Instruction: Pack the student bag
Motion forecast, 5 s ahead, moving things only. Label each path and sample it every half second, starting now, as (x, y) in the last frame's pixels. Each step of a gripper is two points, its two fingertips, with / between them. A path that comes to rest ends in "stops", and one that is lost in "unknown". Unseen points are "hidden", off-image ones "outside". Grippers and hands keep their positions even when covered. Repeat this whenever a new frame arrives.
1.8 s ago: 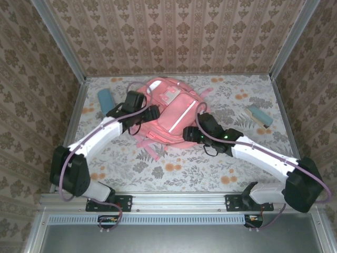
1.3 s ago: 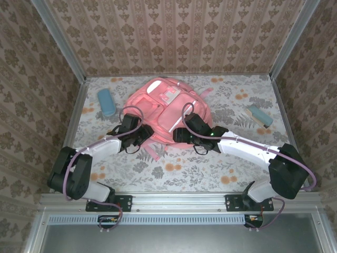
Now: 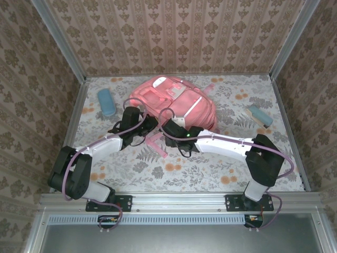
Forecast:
pink backpack: (175, 105) (175, 105) (175, 105) (175, 105) (174, 105) (174, 105) (174, 105) (174, 105) (172, 106) (165, 110) (163, 109)
robot's left gripper: (157, 122)/(157, 122) (157, 123)/(157, 122) (157, 124)/(157, 124) (157, 123)/(157, 123) (155, 125)/(155, 125) (155, 124)/(155, 124) (153, 124)/(153, 124) (152, 124)/(152, 124) (149, 121)/(149, 121) (127, 123)/(136, 115) (136, 132)/(142, 124)
robot's right gripper: (170, 137)/(178, 137) (174, 136)/(180, 136) (182, 137)/(183, 137) (193, 137)/(194, 137) (188, 139)/(195, 137) (190, 139)/(196, 137) (193, 139)/(197, 138) (193, 138)/(194, 138) (195, 137)/(195, 137) (161, 142)/(161, 142) (155, 142)/(155, 142)

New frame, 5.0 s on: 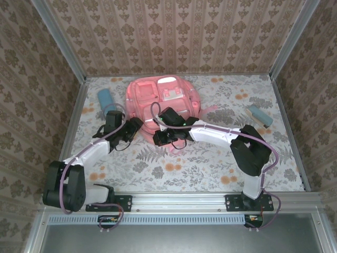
pink backpack: (163, 109) (164, 109) (165, 110) (167, 110) (172, 112) (178, 113) (180, 114) (181, 113) stops
robot's left gripper: (137, 132)/(142, 124) (144, 131)/(146, 128) (145, 131)/(145, 131) (141, 126)/(141, 126) (140, 119)/(144, 115) (137, 132)/(141, 127) (142, 134)/(145, 131) (145, 133)/(145, 133) (148, 131)/(148, 131) (147, 130)/(147, 130) (146, 128)/(146, 128)
robot's right gripper: (155, 142)/(155, 142) (156, 143)/(157, 143) (180, 141)/(180, 141) (174, 144)/(174, 144) (157, 148)/(158, 148) (154, 147)/(155, 147) (154, 148)/(154, 148) (169, 146)/(169, 146) (185, 141)/(185, 141) (179, 145)/(179, 145) (170, 147)/(171, 147)

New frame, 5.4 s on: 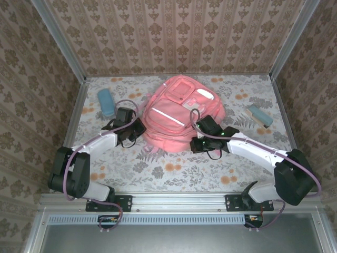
pink backpack: (182, 112) (181, 112) (180, 112) (179, 113) (177, 115) (176, 116) (176, 116) (175, 116) (174, 116) (172, 116) (171, 116)
robot's left gripper: (143, 129)/(143, 129) (142, 129)/(142, 129) (137, 129)/(147, 124) (158, 113)/(172, 118) (161, 113)/(168, 115) (158, 123)/(168, 126) (175, 123)/(185, 131) (180, 128)/(188, 137) (182, 129)/(186, 134) (179, 125)/(180, 126) (174, 122)/(175, 123)
robot's right gripper: (192, 147)/(193, 147) (210, 139)/(211, 139) (208, 125)/(221, 127) (205, 117)/(218, 123) (202, 120)/(210, 125) (200, 116)/(209, 121) (208, 114)/(223, 121) (210, 114)/(225, 121) (210, 114)/(224, 121) (199, 109)/(210, 114) (192, 107)/(201, 112)

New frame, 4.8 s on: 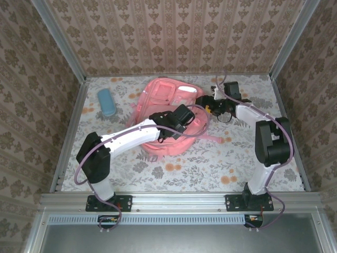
robot's left gripper: (174, 123)/(175, 124) (174, 122)/(175, 123) (174, 122)/(175, 122) (174, 122)/(174, 122) (174, 122)/(174, 122) (174, 122)/(175, 123) (176, 122)/(180, 125) (169, 117)/(178, 123) (172, 124)/(178, 131) (177, 124)/(178, 125) (177, 121)/(177, 121)
robot's right gripper: (195, 104)/(203, 109) (189, 108)/(197, 112) (192, 113)/(198, 115) (194, 116)/(199, 117) (196, 115)/(197, 116) (194, 119)/(195, 119) (192, 127)/(192, 128) (198, 120)/(198, 120) (200, 119)/(200, 119) (200, 121)/(200, 121) (185, 131)/(185, 131)

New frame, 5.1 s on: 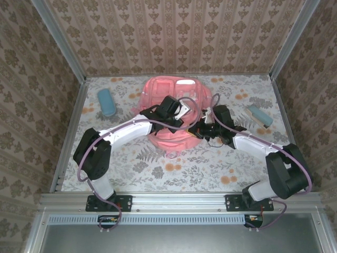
pink backpack: (175, 113) (176, 112) (176, 113) (174, 114) (174, 114) (173, 114) (172, 114) (174, 114) (178, 115) (182, 115) (184, 115)
robot's left gripper: (177, 120)/(177, 120) (177, 118)/(177, 119) (177, 118)/(178, 118) (174, 118)/(178, 121) (171, 125)/(179, 128) (176, 131)/(182, 132) (178, 132)/(181, 132) (176, 133)/(176, 133) (164, 131)/(164, 131) (174, 133)/(181, 135) (181, 136)/(187, 138)
robot's right gripper: (186, 130)/(186, 131) (195, 120)/(199, 125) (193, 115)/(197, 120) (190, 115)/(192, 118) (185, 114)/(186, 116) (184, 115)/(185, 116) (184, 115)/(185, 117) (187, 117)/(188, 118) (201, 117)/(202, 118) stops

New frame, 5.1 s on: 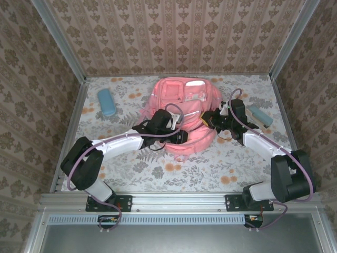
pink backpack: (184, 115) (183, 114) (183, 114) (182, 113) (182, 113) (181, 113) (181, 113) (181, 113) (178, 113) (175, 114) (175, 115)
robot's left gripper: (183, 137)/(187, 137) (186, 135)/(188, 136) (183, 135)/(183, 135) (180, 135)/(180, 135) (184, 135)/(184, 135) (189, 131)/(189, 131) (178, 135)/(185, 136) (181, 137)/(185, 138) (187, 136)/(187, 136) (184, 136)/(184, 136) (166, 139)/(166, 139)
robot's right gripper: (200, 117)/(200, 118) (198, 118)/(198, 119) (197, 119)/(198, 120) (196, 120)/(197, 121) (194, 120)/(194, 120) (193, 120)/(193, 121) (193, 120)/(193, 121) (193, 120)/(193, 121) (190, 121)/(191, 121) (188, 122)/(189, 123) (195, 122)/(195, 123)

